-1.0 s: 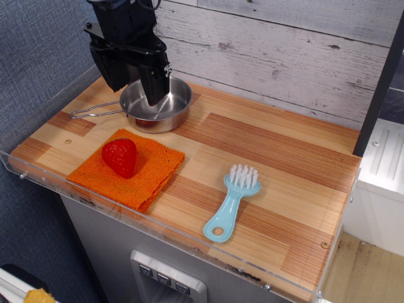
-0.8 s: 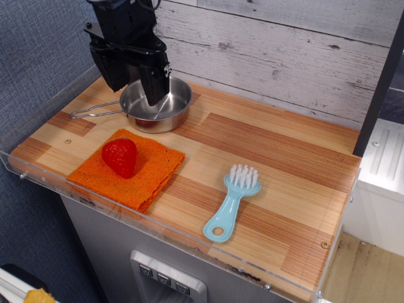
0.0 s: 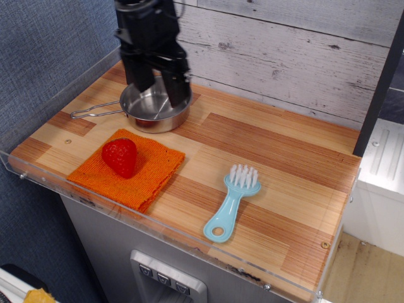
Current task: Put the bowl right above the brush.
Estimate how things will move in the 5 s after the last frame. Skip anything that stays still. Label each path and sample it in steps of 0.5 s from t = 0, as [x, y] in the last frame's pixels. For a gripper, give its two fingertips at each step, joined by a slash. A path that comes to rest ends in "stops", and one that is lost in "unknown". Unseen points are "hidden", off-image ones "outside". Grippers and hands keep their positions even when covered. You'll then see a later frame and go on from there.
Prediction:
silver metal pan: [153, 105] [153, 105] [153, 105] [137, 102] [116, 89] [154, 86] [225, 98] [270, 120] [281, 132] stops
black robot gripper: [143, 90]/[177, 105] [158, 98]/[191, 117] [155, 110]/[186, 127] [151, 106]/[166, 116] [135, 87]/[144, 93] [175, 87]/[184, 92] [252, 102]/[261, 109] [292, 131]/[303, 137] [300, 149]/[311, 156] [283, 124]/[309, 138] [232, 84]/[274, 98]

